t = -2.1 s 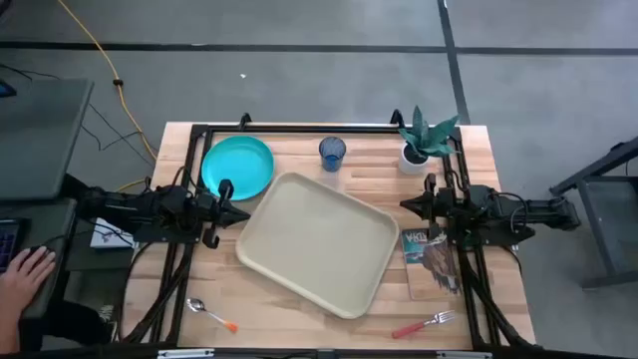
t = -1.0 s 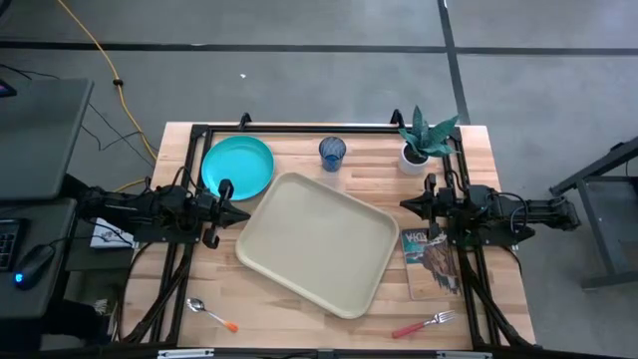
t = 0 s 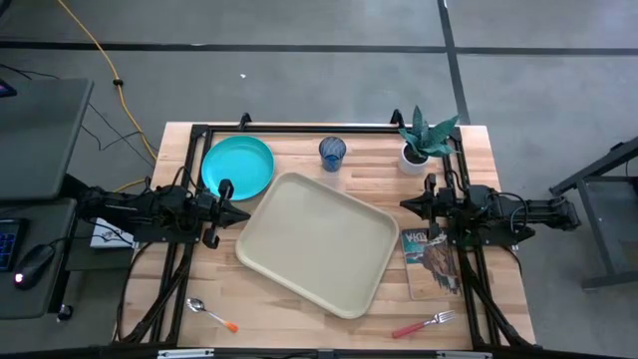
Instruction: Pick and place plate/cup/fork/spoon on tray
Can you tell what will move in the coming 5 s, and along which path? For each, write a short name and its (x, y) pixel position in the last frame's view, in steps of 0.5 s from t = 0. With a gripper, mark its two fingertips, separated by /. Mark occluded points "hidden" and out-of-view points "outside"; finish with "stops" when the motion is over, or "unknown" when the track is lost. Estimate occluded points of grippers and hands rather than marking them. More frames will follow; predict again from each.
robot's left gripper: (250, 218)/(250, 218) (250, 218)/(250, 218) (250, 218)/(250, 218) (250, 218)/(250, 218) (250, 218)/(250, 218) (250, 217)/(250, 217) (249, 216)/(249, 216) (257, 192)/(257, 197) (253, 195)/(257, 207) (245, 188)/(251, 199) (245, 181)/(251, 193)

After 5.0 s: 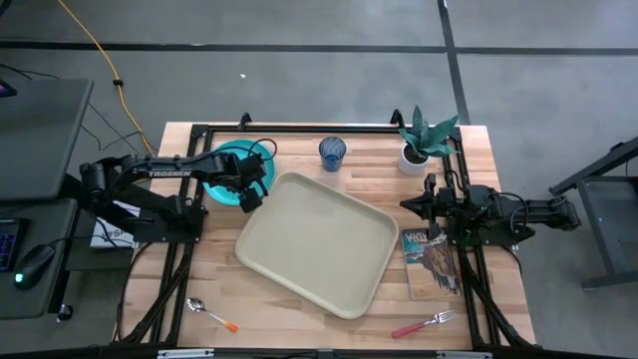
turquoise plate: (238, 172) (238, 172) (238, 172) (238, 170) (237, 164) (251, 159) (292, 218) (307, 233) (316, 238) stops
robot's left gripper: (245, 181)/(251, 193) (241, 197)/(245, 209) (245, 197)/(249, 209) (243, 194)/(248, 206) (246, 191)/(247, 192) (257, 183)/(257, 183) (284, 255)/(284, 255) (301, 277)/(301, 277) (304, 273)/(303, 275) (302, 250)/(297, 260) (296, 214)/(295, 228)

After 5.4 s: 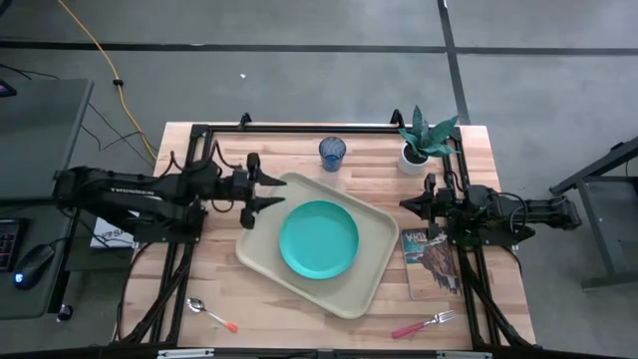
blue translucent cup: (332, 154) (332, 154) (332, 154) (332, 154) (334, 158) (346, 178) (359, 199) (374, 220) (376, 228) stops
robot's right gripper: (400, 203)/(400, 203) (413, 179)/(413, 179) (348, 165)/(349, 164) (329, 171)/(331, 159) (332, 167)/(334, 155) (338, 160)/(338, 158) (347, 196)/(347, 196) (373, 237)/(373, 237) (371, 246)/(371, 246) (368, 245)/(368, 245) (367, 246)/(368, 241)

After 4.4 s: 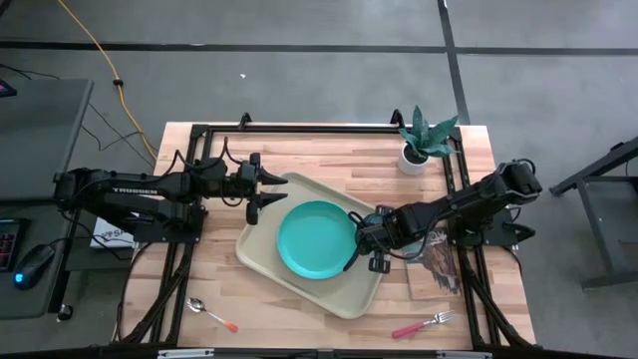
robot's left gripper: (288, 183)/(288, 194) (288, 183)/(288, 194) (288, 184)/(287, 195) (287, 188)/(287, 200) (288, 199)/(285, 212) (288, 198)/(286, 210) (278, 239)/(273, 252) (234, 293)/(227, 304) (211, 312)/(205, 324) (211, 307)/(205, 318) (207, 311)/(206, 311)
robot's right gripper: (369, 244)/(369, 244) (367, 247)/(368, 244) (372, 239)/(374, 228) (397, 230)/(401, 220) (368, 222)/(371, 212) (367, 206)/(368, 195) stops

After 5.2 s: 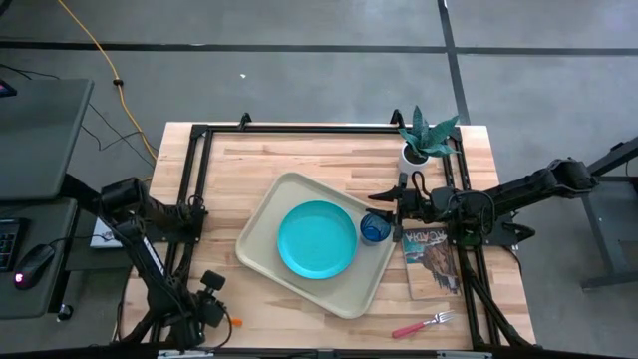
spoon with orange handle: (214, 314) (248, 278) (260, 241) (263, 230) (266, 227) (270, 223) (266, 219) stops
robot's left gripper: (210, 309)/(210, 309) (248, 277)/(248, 277) (255, 234)/(255, 234) (265, 216)/(265, 216) (266, 215)/(266, 215) (274, 219)/(274, 219) (267, 213)/(267, 213) (268, 213)/(267, 213) (272, 211)/(266, 210) (268, 208)/(261, 207) (274, 202)/(269, 208)

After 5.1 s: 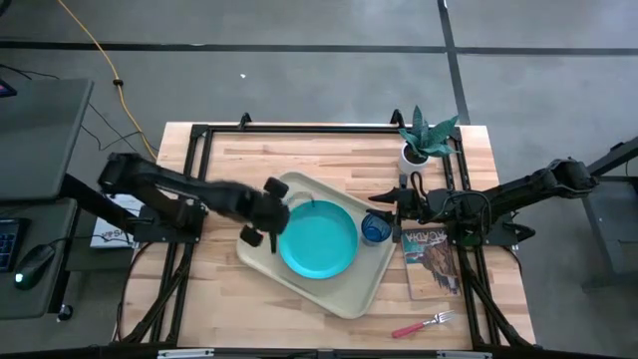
fork with pink handle: (424, 324) (424, 324) (424, 324) (424, 324) (424, 324) (424, 324) (424, 324) (424, 320) hidden hidden (311, 227)
robot's left gripper: (279, 208)/(275, 215) (296, 208)/(293, 217) (277, 190)/(275, 200) (279, 193)/(277, 202) (280, 193)/(277, 202) (280, 193)/(277, 202) (280, 193)/(277, 202) (280, 193)/(277, 202) (280, 193)/(278, 202) (280, 196)/(277, 204) (277, 209)/(272, 216)
robot's right gripper: (366, 209)/(367, 200) (365, 209)/(366, 199) (369, 203)/(369, 193) (369, 265)/(367, 252) (415, 314)/(418, 303) (426, 335)/(428, 324) (424, 334)/(425, 323) (429, 323)/(430, 320) (428, 321)/(428, 321) (378, 289)/(378, 289) (320, 216)/(320, 216)

